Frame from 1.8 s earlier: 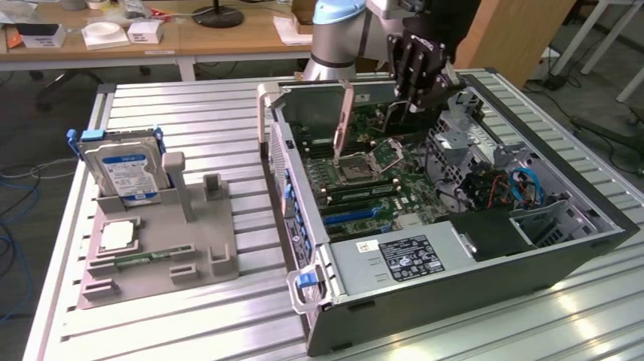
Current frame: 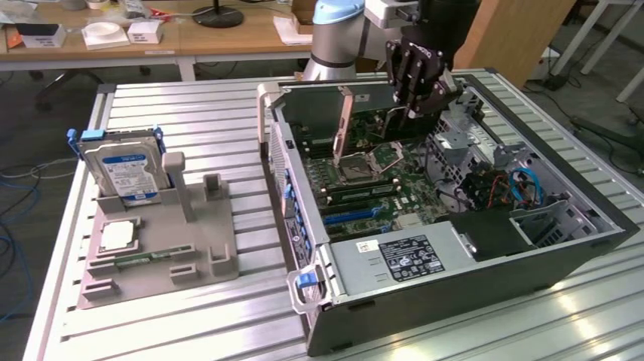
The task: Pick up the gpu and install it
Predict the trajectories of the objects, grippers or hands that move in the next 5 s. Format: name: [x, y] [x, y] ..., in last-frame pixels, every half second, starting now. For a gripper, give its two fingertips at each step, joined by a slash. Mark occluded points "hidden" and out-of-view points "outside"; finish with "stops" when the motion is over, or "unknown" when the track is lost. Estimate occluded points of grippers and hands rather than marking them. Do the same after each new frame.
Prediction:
graphics card with metal bracket: [385, 124] [385, 127] [384, 130] [383, 132] [382, 135] [380, 139] [377, 143] [376, 146] [374, 149] [373, 151] [372, 154]
gripper: [398, 123]/[404, 130] [398, 123]/[404, 130] [397, 125]/[403, 132] [396, 129]/[401, 136] [394, 134]/[399, 141] [393, 139]/[397, 146] [389, 142]/[394, 149] [387, 145]/[392, 152] [385, 147]/[389, 154] [382, 149]/[386, 157] [383, 152]/[387, 160]

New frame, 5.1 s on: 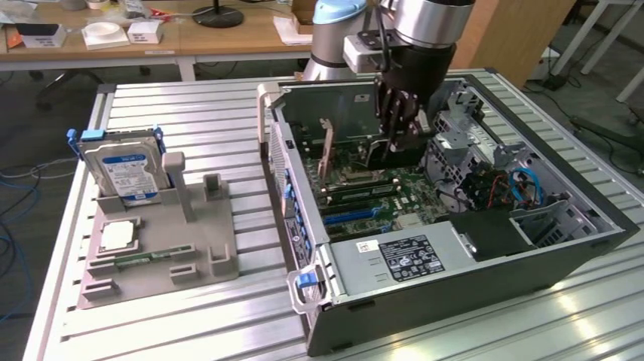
graphics card with metal bracket: [372, 154] [373, 157] [373, 160] [373, 162] [373, 166] [372, 169] [370, 172] [369, 175] [368, 178] [367, 180] [366, 182]
gripper: [383, 153]/[387, 160] [384, 156]/[389, 163] [384, 159]/[388, 167] [384, 161]/[388, 169] [383, 164]/[387, 171] [381, 167]/[386, 175] [380, 170]/[384, 178] [379, 172]/[383, 180] [377, 174]/[381, 182] [375, 176]/[379, 184] [374, 179]/[378, 187]

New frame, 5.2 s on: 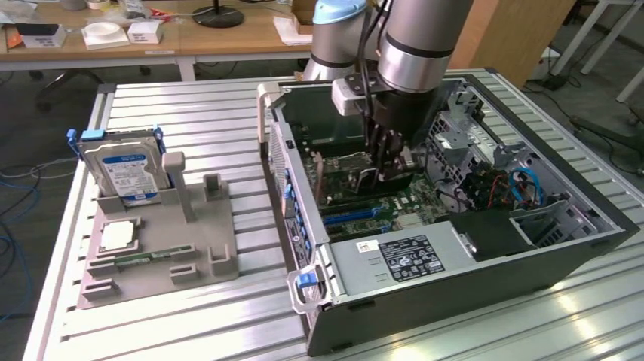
graphics card with metal bracket: [365, 183] [364, 185] [362, 188] [362, 190] [360, 193] [359, 194] [357, 196] stops
gripper: [373, 180]/[377, 187] [371, 182]/[375, 190] [370, 184]/[374, 192] [369, 187]/[373, 194] [368, 189]/[372, 197] [366, 191]/[370, 199] [365, 193]/[369, 201] [362, 195]/[366, 203] stops

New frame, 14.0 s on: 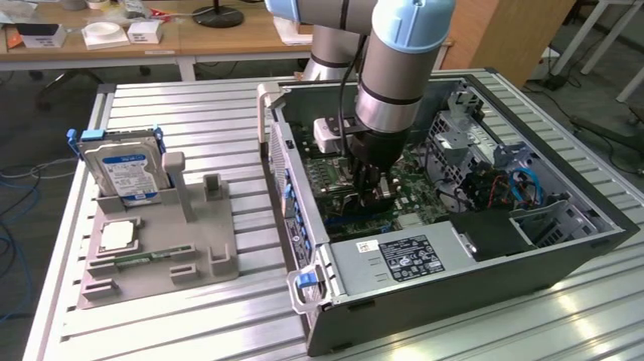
gripper: [357, 203]/[360, 211] [356, 204]/[359, 211] [355, 205]/[358, 213] [355, 205]/[358, 213] [355, 205]/[358, 213] [355, 205]/[358, 213] [353, 203]/[358, 214] [354, 200]/[359, 211] [355, 196]/[360, 207] [357, 191]/[362, 202] [358, 187]/[363, 198]

